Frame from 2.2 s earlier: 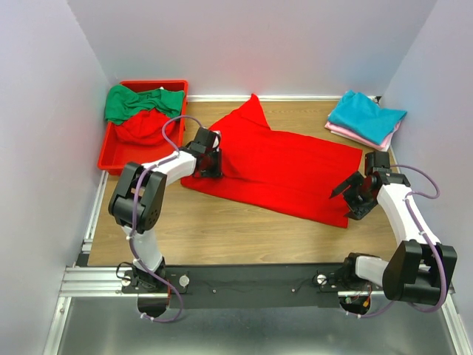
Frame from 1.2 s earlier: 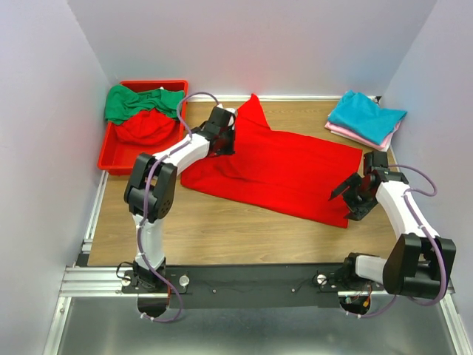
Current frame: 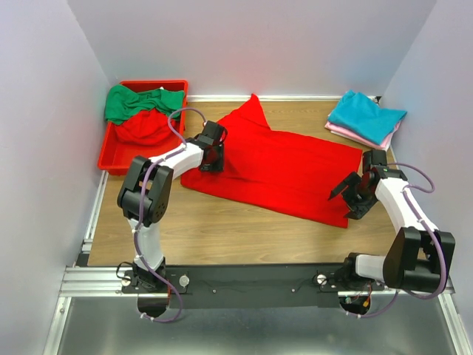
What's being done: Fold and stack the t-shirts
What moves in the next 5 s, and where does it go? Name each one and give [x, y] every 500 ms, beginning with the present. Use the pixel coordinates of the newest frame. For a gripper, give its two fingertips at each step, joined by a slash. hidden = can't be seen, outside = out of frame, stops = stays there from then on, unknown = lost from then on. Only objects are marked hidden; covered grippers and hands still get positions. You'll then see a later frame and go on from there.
red t-shirt: [274, 169] [274, 169] [274, 169] [274, 169] [274, 169] [274, 169] [273, 170] [272, 177] [270, 189] [268, 196] [268, 196]
robot's left gripper: [211, 170]/[221, 170] [217, 170]/[217, 170] [231, 151]/[231, 151] [241, 147]/[241, 147] [243, 146]/[253, 146] [231, 153]/[246, 153] [222, 161]/[238, 161] [218, 171]/[234, 171] [218, 189]/[234, 189] [222, 169]/[239, 169] [224, 176]/[241, 177]
robot's right gripper: [330, 200]/[344, 216] [329, 199]/[344, 215] [329, 199]/[344, 215] [329, 198]/[344, 214] [329, 194]/[344, 210] [329, 183]/[345, 197] [323, 179]/[338, 193] [322, 189]/[336, 203] [328, 210]/[344, 227] [332, 188]/[349, 203] [325, 199]/[342, 214]

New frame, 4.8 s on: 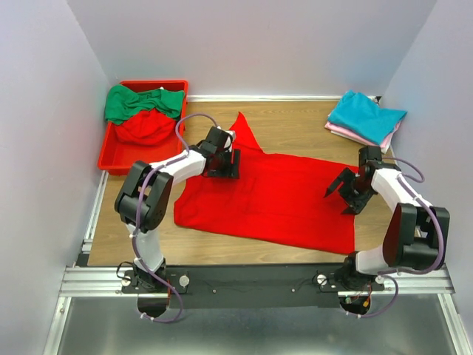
red t-shirt: [268, 196] [268, 196] [272, 202] [275, 210] [276, 215] stops
robot's left gripper: [223, 176]/[239, 177] [224, 176]/[241, 177] [227, 187]/[244, 188] [228, 202]/[245, 203] [228, 172]/[248, 172] [220, 159]/[237, 159] [220, 158]/[234, 158] [221, 163]/[234, 163] [226, 162]/[233, 162] stops
robot's right gripper: [325, 197]/[342, 212] [325, 203]/[343, 218] [333, 206]/[351, 221] [337, 208]/[355, 223] [346, 180]/[365, 194] [351, 162]/[369, 175] [354, 164]/[368, 174] [353, 167]/[366, 176] [355, 169]/[361, 174] [356, 170]/[357, 170] [356, 170]/[357, 170]

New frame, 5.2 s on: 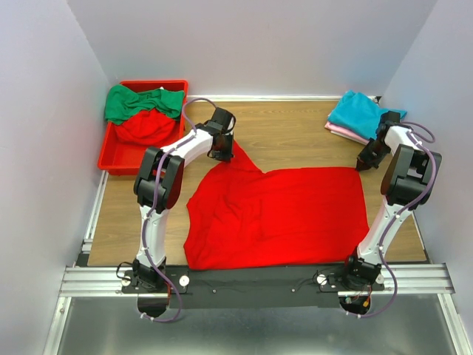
red t-shirt: [276, 215] [276, 215] [276, 215] [276, 215] [276, 216] [277, 216] [277, 219] [278, 226] [279, 230] stops
robot's left gripper: [229, 161]/[230, 161] [229, 158]/[229, 158] [225, 163]/[230, 163] [228, 163]/[228, 163] [231, 159]/[231, 159] [234, 174]/[234, 174] [233, 189]/[233, 189] [228, 210]/[228, 210] [230, 224]/[230, 224] [225, 238]/[236, 238] [217, 214]/[237, 211]
robot's right gripper: [356, 170]/[356, 170] [355, 170]/[355, 170] [354, 171]/[354, 171] [354, 171]/[354, 171] [356, 167]/[356, 167] [358, 173]/[358, 173] [362, 182]/[362, 182] [367, 191]/[367, 191] [376, 192]/[376, 192] [384, 188]/[395, 195] [391, 168]/[409, 183]

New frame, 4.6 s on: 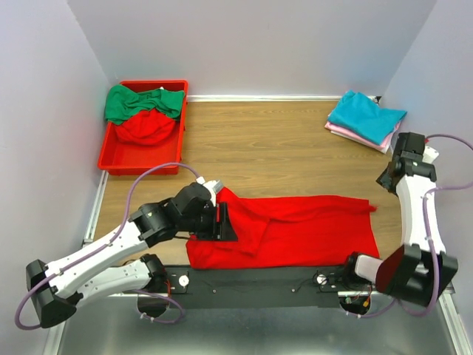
red t-shirt: [279, 231] [279, 231] [279, 231] [279, 231] [279, 231] [279, 230] [279, 228] [280, 222] [285, 207] [288, 197] [288, 197]
robot's left gripper: [223, 239]/[237, 238] [213, 205]/[232, 202] [213, 187]/[231, 186] [220, 186]/[233, 186] [228, 190]/[230, 189] [224, 176]/[224, 176] [219, 190]/[219, 190] [223, 175]/[223, 175] [227, 147]/[227, 147] [218, 152]/[233, 151] [219, 181]/[230, 181]
robot's right gripper: [386, 186]/[401, 195] [385, 169]/[402, 183] [370, 173]/[386, 186] [368, 172]/[385, 184] [359, 186]/[375, 196] [354, 192]/[368, 201] [360, 198]/[363, 200] [364, 190]/[364, 190] [372, 171]/[372, 171] [367, 166]/[378, 174] [368, 160]/[380, 169]

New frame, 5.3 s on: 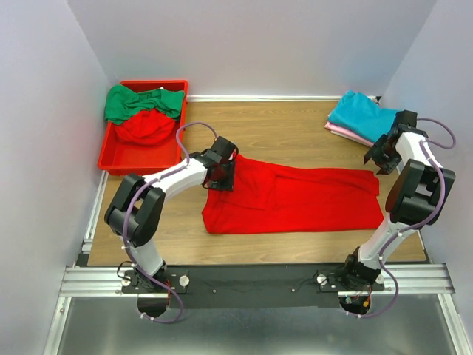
robot's left gripper: [222, 190]/[232, 190] [219, 198]/[226, 198] [222, 195]/[228, 196] [222, 195]/[229, 196] [221, 197]/[228, 197] [221, 197]/[228, 197] [225, 198]/[225, 198] [231, 196]/[231, 196] [231, 213]/[231, 213] [233, 217]/[233, 217] [233, 217]/[233, 217]
robot's right gripper: [365, 163]/[378, 173] [365, 163]/[377, 173] [365, 163]/[377, 173] [364, 163]/[377, 172] [364, 163]/[377, 173] [364, 163]/[377, 173] [364, 163]/[377, 173] [363, 166]/[375, 175] [325, 162]/[339, 168] [267, 197]/[281, 199] [258, 209]/[269, 210]

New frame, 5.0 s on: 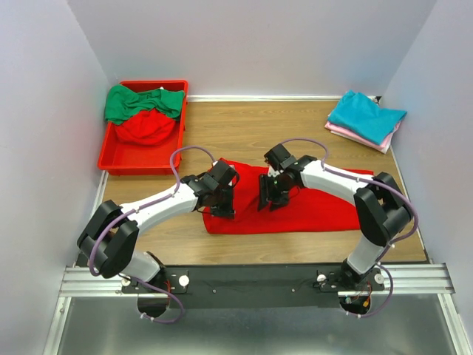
robot's left gripper: [233, 217]/[233, 217] [233, 217]/[233, 217] [233, 217]/[233, 217] [233, 217]/[233, 217] [232, 219]/[232, 219] [230, 221]/[230, 221] [234, 228]/[234, 228] [224, 225]/[240, 223] [212, 175]/[228, 171] [210, 169]/[225, 165] [222, 166]/[223, 166]
robot's right gripper: [258, 209]/[270, 209] [258, 210]/[267, 210] [255, 206]/[263, 206] [257, 207]/[265, 207] [261, 207]/[262, 207] [268, 211]/[268, 211] [272, 215]/[272, 215] [268, 217]/[279, 217] [297, 176]/[309, 179] [336, 165]/[347, 172] [358, 164]/[367, 172]

